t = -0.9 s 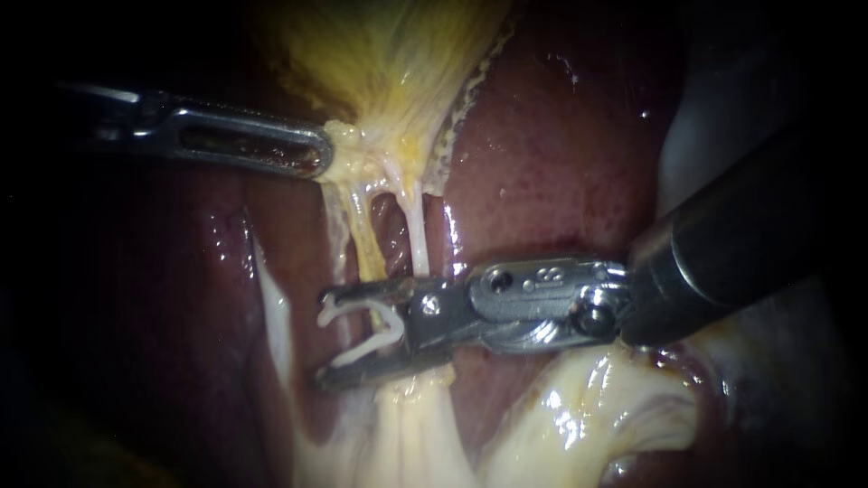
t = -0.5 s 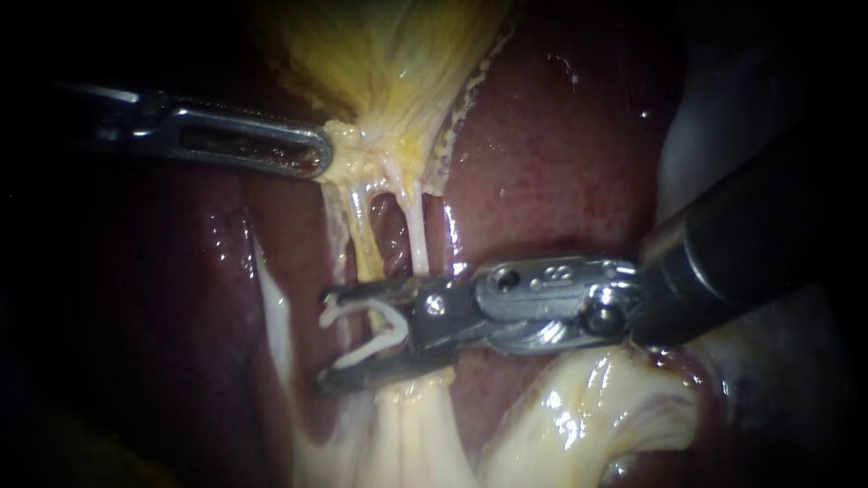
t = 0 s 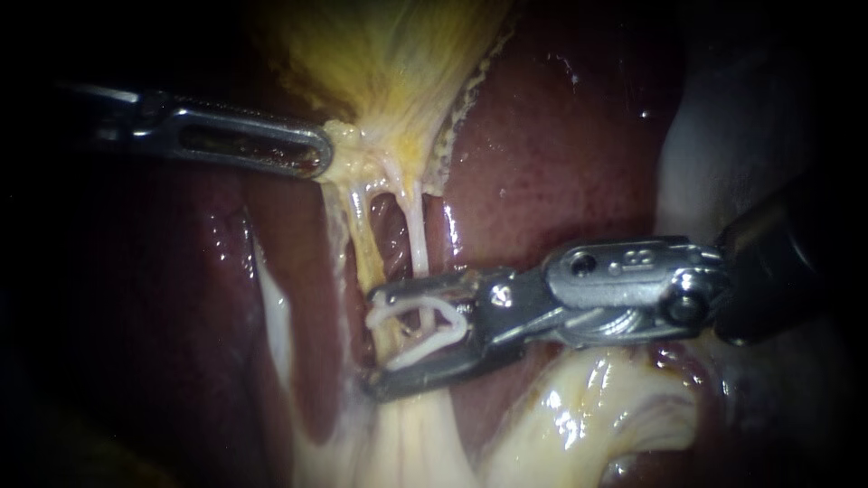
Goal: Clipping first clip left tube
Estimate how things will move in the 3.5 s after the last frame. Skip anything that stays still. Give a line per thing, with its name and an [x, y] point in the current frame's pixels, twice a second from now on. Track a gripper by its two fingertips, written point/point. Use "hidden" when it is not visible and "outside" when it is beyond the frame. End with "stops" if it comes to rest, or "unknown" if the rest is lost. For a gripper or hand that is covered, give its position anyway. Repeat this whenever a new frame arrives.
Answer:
white plastic clip: [422, 329] [449, 317] [449, 310] [439, 306] [438, 294] [422, 296] [392, 325] [378, 363]
yellowish duct tube: [372, 275] [372, 275] [372, 275] [372, 275] [372, 275] [372, 272] [369, 279] [362, 293]
right gripper: [370, 297]/[369, 388] [404, 285]/[393, 374] [401, 282]/[395, 363] [393, 285]/[387, 357] [395, 274]/[393, 339] [377, 278]/[376, 346] [340, 304]/[343, 378] [330, 343]/[332, 420]

